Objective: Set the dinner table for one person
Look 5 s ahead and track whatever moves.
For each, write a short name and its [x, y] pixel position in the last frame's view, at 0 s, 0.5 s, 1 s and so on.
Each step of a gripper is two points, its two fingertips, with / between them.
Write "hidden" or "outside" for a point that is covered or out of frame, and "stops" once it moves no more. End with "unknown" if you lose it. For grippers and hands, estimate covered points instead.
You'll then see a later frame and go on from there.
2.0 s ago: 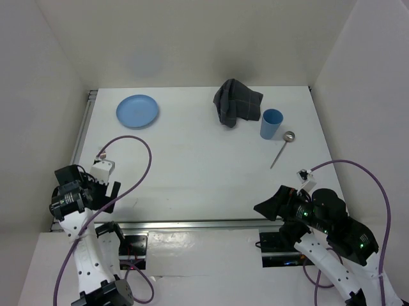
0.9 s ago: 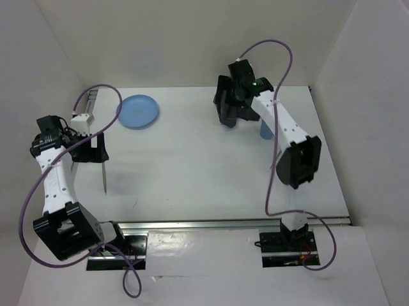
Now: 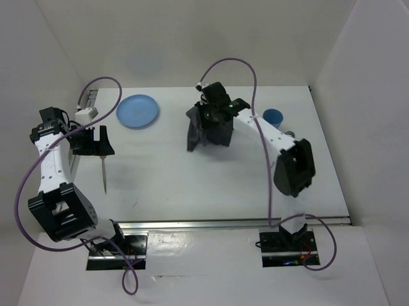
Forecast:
dark checked cloth placemat: [210, 128] [192, 174] [192, 177] [192, 177] [191, 178] [191, 176] [188, 174] [187, 173] [187, 173] [187, 173] [192, 138]
robot's left gripper: [96, 151]/[114, 152] [110, 150]/[127, 154] [171, 165]/[177, 184] [186, 181]/[191, 200] [189, 191]/[189, 191] [173, 147]/[173, 147] [159, 145]/[159, 145] [155, 143]/[155, 143] [155, 143]/[155, 143] [155, 143]/[155, 143] [135, 104]/[135, 104]
robot's right gripper: [200, 126]/[200, 126] [201, 134]/[210, 135] [224, 143]/[241, 150] [244, 156]/[261, 166] [241, 157]/[259, 165] [217, 173]/[234, 170] [199, 174]/[219, 170] [214, 169]/[231, 170] [216, 164]/[229, 165] [215, 162]/[215, 162] [237, 121]/[237, 121]

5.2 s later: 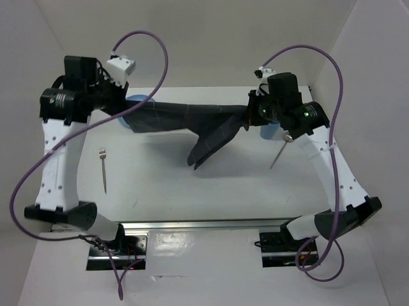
dark checked cloth placemat: [194, 126] [183, 154] [192, 170] [193, 164] [194, 165] [196, 166] stops
robot's left gripper: [126, 105]/[126, 105] [118, 127]/[118, 127] [132, 136]/[132, 136] [133, 120]/[148, 124] [131, 150]/[145, 160] [138, 169]/[149, 179] [138, 173]/[149, 183] [120, 134]/[136, 137] [116, 118]/[131, 115] [127, 117]/[127, 117] [125, 120]/[125, 120]
robot's right gripper: [244, 118]/[244, 118] [252, 136]/[252, 136] [243, 142]/[243, 142] [243, 116]/[252, 115] [243, 159]/[255, 159] [250, 177]/[250, 177] [251, 183]/[252, 184] [245, 166]/[259, 170] [241, 163]/[254, 165] [244, 159]/[258, 161] [246, 158]/[261, 160]

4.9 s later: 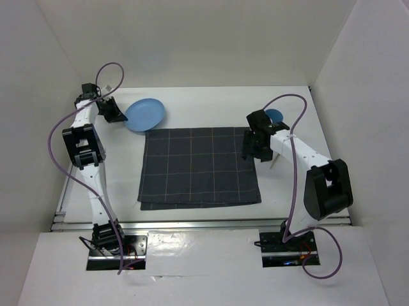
blue plate: [144, 115] [139, 109] [201, 162] [200, 168] stops
metal spoon: [282, 149] [282, 149] [282, 149] [282, 149] [282, 149] [282, 149] [289, 151] [261, 129] [237, 162] [237, 167] [235, 166]
robot's left gripper: [128, 120]/[128, 120] [123, 116]/[123, 116] [190, 150]/[190, 150] [185, 156]/[185, 156] [185, 154]/[185, 154] [181, 152]/[186, 155] [168, 144]/[174, 147] [129, 141]/[135, 141] [116, 154]/[123, 153] [114, 156]/[122, 155] [104, 163]/[118, 162]
robot's right gripper: [246, 158]/[261, 160] [249, 160]/[265, 162] [253, 161]/[269, 165] [256, 160]/[274, 166] [275, 159]/[291, 169] [274, 156]/[286, 163] [286, 159]/[286, 159] [290, 118]/[290, 118] [238, 171]/[238, 171] [238, 176]/[238, 176] [231, 174]/[247, 173]

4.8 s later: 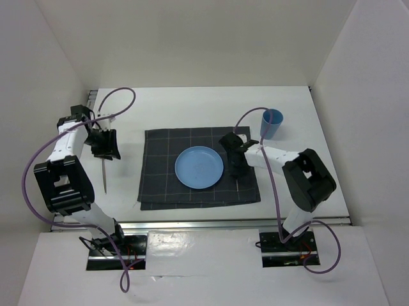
metal fork: [104, 170] [104, 170] [100, 169] [105, 165] [120, 157] [152, 162] [158, 165] stops
robot's left gripper: [113, 158]/[120, 158] [91, 170]/[110, 170] [100, 177]/[100, 177] [105, 175]/[105, 175] [110, 163]/[110, 163] [152, 166]/[152, 166] [157, 173]/[157, 173] [157, 175]/[157, 175] [160, 175]/[160, 175] [159, 174]/[159, 174] [149, 170]/[165, 169]
robot's right gripper: [234, 175]/[242, 174] [229, 164]/[246, 164] [229, 158]/[247, 159] [233, 149]/[251, 151] [234, 152]/[252, 154] [236, 155]/[254, 158] [240, 155]/[258, 158] stops

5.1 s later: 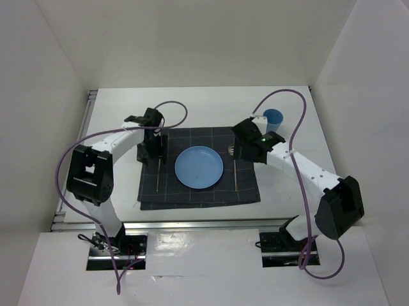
blue cup: [271, 124] [271, 124] [269, 123] [262, 119] [226, 122] stops
robot's left gripper: [148, 164]/[164, 163] [129, 136]/[146, 138] [118, 136]/[136, 139] [117, 136]/[135, 139] [117, 136]/[135, 139] [116, 137]/[134, 139] [116, 136]/[134, 139] [86, 146]/[105, 147] [82, 171]/[102, 169] stops
robot's right gripper: [241, 155]/[261, 157] [281, 99]/[298, 107] [274, 121]/[284, 125] [275, 120]/[275, 120] [237, 120]/[237, 120] [234, 124]/[236, 124] [237, 112]/[257, 113] [291, 149]/[309, 162] [287, 145]/[304, 159] [285, 149]/[302, 163] [285, 149]/[302, 163]

